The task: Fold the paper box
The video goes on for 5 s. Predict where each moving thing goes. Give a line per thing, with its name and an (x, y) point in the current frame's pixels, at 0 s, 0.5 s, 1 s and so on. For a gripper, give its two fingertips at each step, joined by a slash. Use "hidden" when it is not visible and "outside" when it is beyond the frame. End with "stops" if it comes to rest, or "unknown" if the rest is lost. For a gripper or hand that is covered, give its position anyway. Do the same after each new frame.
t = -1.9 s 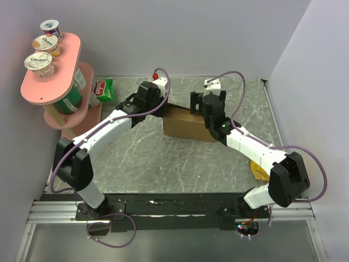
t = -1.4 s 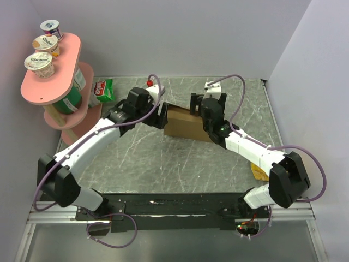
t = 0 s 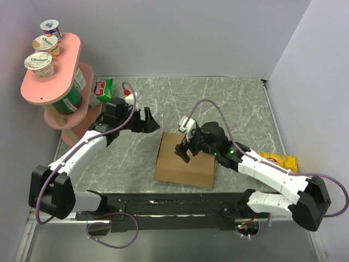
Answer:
brown cardboard box: (186, 160) (186, 160) (186, 160) (186, 160) (186, 158) (185, 153) (187, 141) (186, 153) (186, 154) (186, 154) (173, 161)
robot's left gripper: (145, 124)/(159, 126) (140, 118)/(153, 119) (140, 119)/(153, 121) (140, 121)/(153, 123) (141, 121)/(154, 124) (148, 125)/(159, 127) (149, 129)/(160, 129) (150, 125)/(161, 125) (148, 129)/(159, 128) (140, 129)/(151, 129) (139, 133)/(149, 133)
robot's right gripper: (175, 151)/(185, 135) (176, 135)/(184, 125) (182, 136)/(186, 131) (181, 136)/(184, 133) (181, 134)/(183, 133) (181, 129)/(183, 128) (183, 125)/(185, 125) (181, 127)/(189, 128) (197, 122)/(207, 119) (181, 134)/(189, 131) (178, 143)/(182, 144)

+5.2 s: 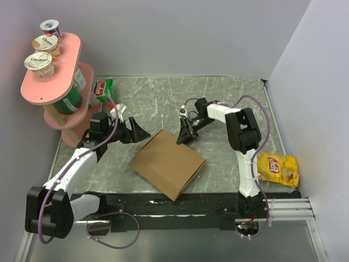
robot's left gripper: (139, 135)/(150, 135) (122, 145)/(135, 139) (123, 150)/(127, 147) (133, 156)/(137, 154) (135, 155)/(139, 152) (139, 149)/(143, 146) (135, 142)/(142, 139) (130, 137)/(141, 131) (132, 134)/(142, 128) stops
robot's right gripper: (177, 144)/(180, 145) (177, 143)/(179, 145) (177, 143)/(179, 145) (177, 143)/(179, 145) (177, 143)/(179, 145) (178, 143)/(181, 144) (181, 139)/(191, 141) (167, 150)/(184, 142) (154, 182)/(170, 169) (157, 192)/(171, 178) (155, 189)/(170, 176)

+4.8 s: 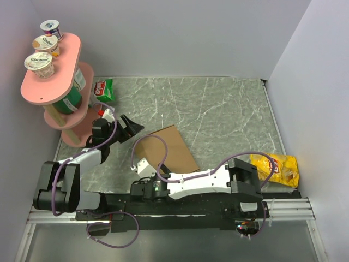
brown cardboard box: (166, 158) (166, 158) (166, 157) (166, 156) (169, 154) (172, 152) (174, 151) (175, 151) (175, 151) (177, 149) (181, 144)
robot's left gripper: (133, 133)/(143, 127) (133, 133)/(143, 127) (133, 133)/(143, 127) (133, 133)/(143, 127) (133, 133)/(143, 127) (134, 133)/(144, 127) (134, 133)/(144, 127) (132, 137)/(143, 132) (142, 160)/(150, 157) (157, 156)/(162, 155) (159, 159)/(165, 159)
robot's right gripper: (156, 190)/(171, 177) (155, 188)/(170, 175) (157, 190)/(171, 177) (157, 187)/(171, 175) (159, 185)/(171, 174) (163, 182)/(175, 173) (168, 179)/(177, 171) (161, 159)/(179, 150) (197, 132)/(211, 133) (197, 138)/(210, 139) (185, 126)/(200, 129)

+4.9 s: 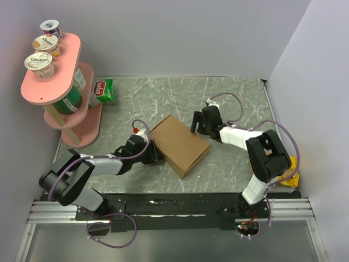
brown cardboard box: (179, 145) (186, 140) (189, 138) stops
robot's left gripper: (159, 158)/(164, 157) (152, 157)/(163, 156) (143, 133)/(156, 131) (157, 118)/(170, 119) (163, 119)/(176, 123) (163, 119)/(177, 123) (164, 118)/(178, 122) (165, 118)/(178, 121) (147, 110)/(160, 109) (143, 113)/(156, 111) (139, 114)/(152, 114)
robot's right gripper: (190, 129)/(204, 131) (192, 132)/(208, 131) (190, 160)/(206, 152) (188, 169)/(202, 156) (190, 169)/(204, 157) (194, 165)/(203, 156) (195, 163)/(200, 158) (197, 162)/(201, 158) (187, 150)/(204, 141) (197, 122)/(209, 120) (196, 120)/(201, 121)

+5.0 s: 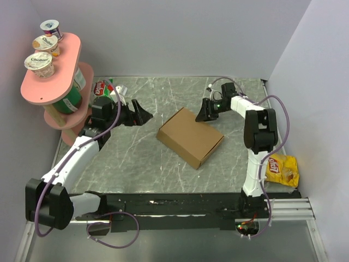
brown cardboard box: (190, 138) (181, 138) (181, 138) (181, 137) (183, 134) (194, 123) (193, 123) (184, 128) (180, 129) stops
robot's left gripper: (139, 115)/(152, 115) (143, 122)/(154, 124) (146, 115)/(156, 116) (144, 104)/(152, 106) (150, 118)/(153, 122) (160, 116)/(164, 120) (167, 111)/(174, 115) (166, 115)/(174, 119) (155, 110)/(166, 113) (149, 108)/(160, 109) (151, 94)/(161, 95)
robot's right gripper: (195, 121)/(200, 121) (191, 122)/(193, 123) (193, 122)/(194, 123) (193, 122)/(194, 123) (195, 120)/(196, 121) (197, 124)/(198, 124) (193, 129)/(198, 131) (189, 127)/(202, 129) (205, 111)/(218, 112) (198, 130)/(203, 128) (190, 140)/(194, 138)

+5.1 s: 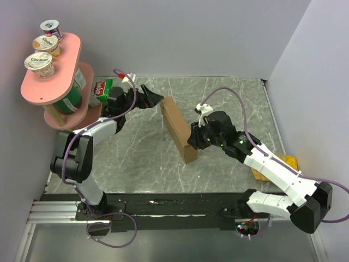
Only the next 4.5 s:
robot's left gripper: (153, 97)/(163, 97) (160, 102)/(170, 103) (163, 101)/(172, 102) (165, 99)/(173, 101) (166, 99)/(174, 100) (171, 99)/(179, 100) (172, 99)/(180, 100) (170, 101)/(180, 101) (159, 96)/(169, 95) (157, 96)/(167, 96)
robot's right gripper: (188, 141)/(192, 139) (187, 140)/(191, 138) (188, 138)/(192, 136) (186, 140)/(190, 138) (183, 143)/(187, 141) (182, 144)/(187, 142) (183, 145)/(201, 139) (182, 135)/(199, 130) (180, 129)/(196, 125) (182, 101)/(194, 98)

